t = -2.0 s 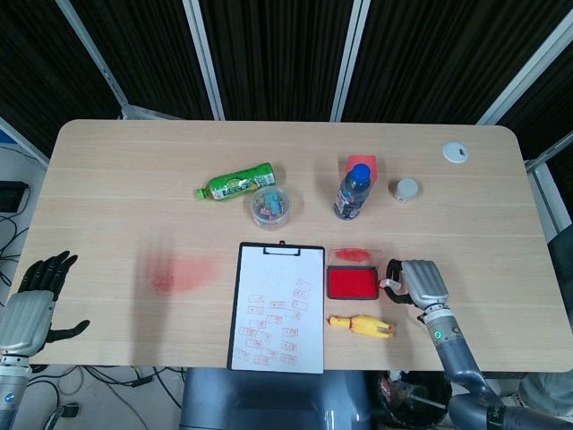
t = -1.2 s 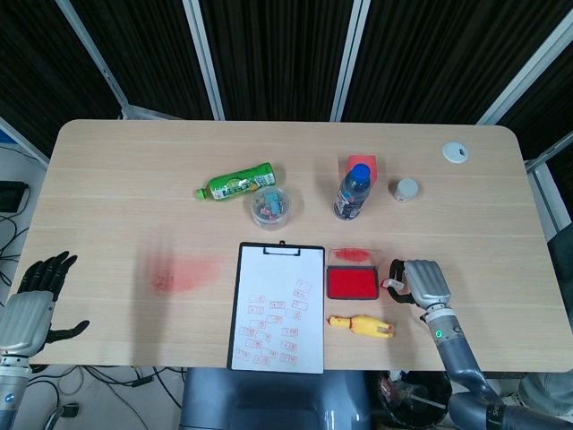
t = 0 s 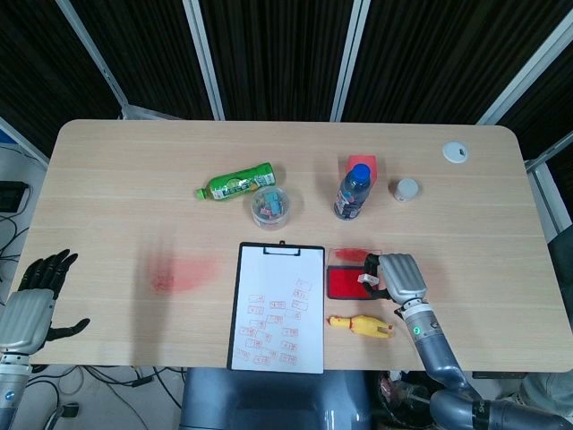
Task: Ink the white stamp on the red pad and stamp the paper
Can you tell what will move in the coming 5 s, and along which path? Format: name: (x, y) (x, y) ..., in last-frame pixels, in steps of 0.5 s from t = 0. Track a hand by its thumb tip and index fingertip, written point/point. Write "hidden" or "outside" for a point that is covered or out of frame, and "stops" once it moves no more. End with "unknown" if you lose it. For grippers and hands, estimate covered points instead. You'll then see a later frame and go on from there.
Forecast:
white stamp: (368, 279) (348, 288) (344, 286) (343, 285) (340, 283) (338, 283) stops
right robot hand: (365, 284)/(368, 273) (346, 291)/(347, 281) (341, 290)/(343, 279) (341, 290)/(342, 279) (338, 287)/(340, 277) (335, 287)/(337, 277) stops

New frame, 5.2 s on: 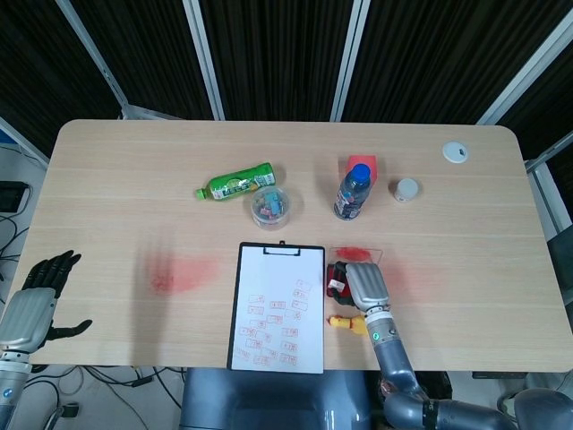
white stamp: (337, 286) (328, 285) (310, 286) (287, 290) (277, 290) stops
right robot hand: (334, 290)/(336, 279) (325, 289)/(327, 278) (307, 290)/(309, 280) (284, 294)/(286, 284) (274, 293)/(276, 284) stops

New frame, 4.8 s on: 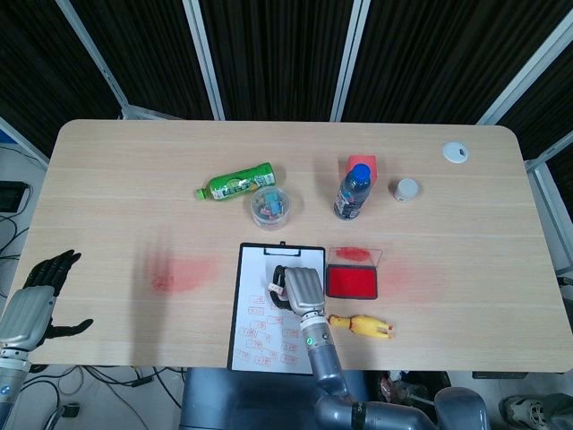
white stamp: (276, 288) (276, 288) (276, 288) (276, 288) (276, 288) (271, 289) (275, 279) (313, 269) (358, 269) (385, 272) (397, 277)
right robot hand: (272, 292)/(276, 282) (272, 292)/(276, 281) (272, 291)/(276, 281) (272, 292)/(276, 282) (272, 293)/(276, 283) (268, 294)/(270, 283) (271, 282)/(273, 271) (310, 272)/(313, 262) (355, 273)/(359, 262) (381, 277)/(387, 266) (393, 280)/(398, 270)

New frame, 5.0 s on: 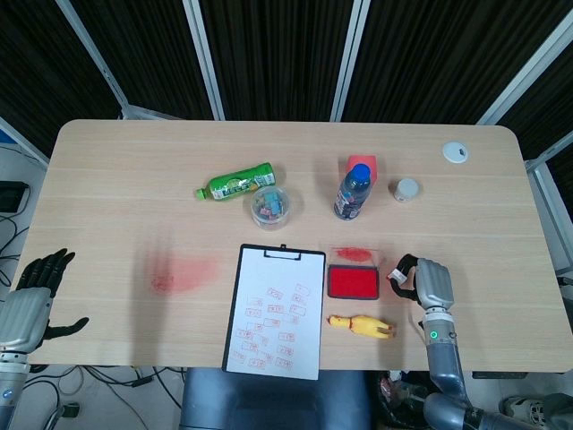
right robot hand: (393, 280)/(398, 270) (395, 284)/(401, 273) (395, 286)/(401, 275) (395, 288)/(401, 277) (396, 289)/(402, 278) (396, 290)/(401, 279) (396, 290)/(401, 279) (396, 290)/(399, 278) (396, 290)/(397, 275) (394, 294)/(397, 266) (387, 299)/(396, 248)

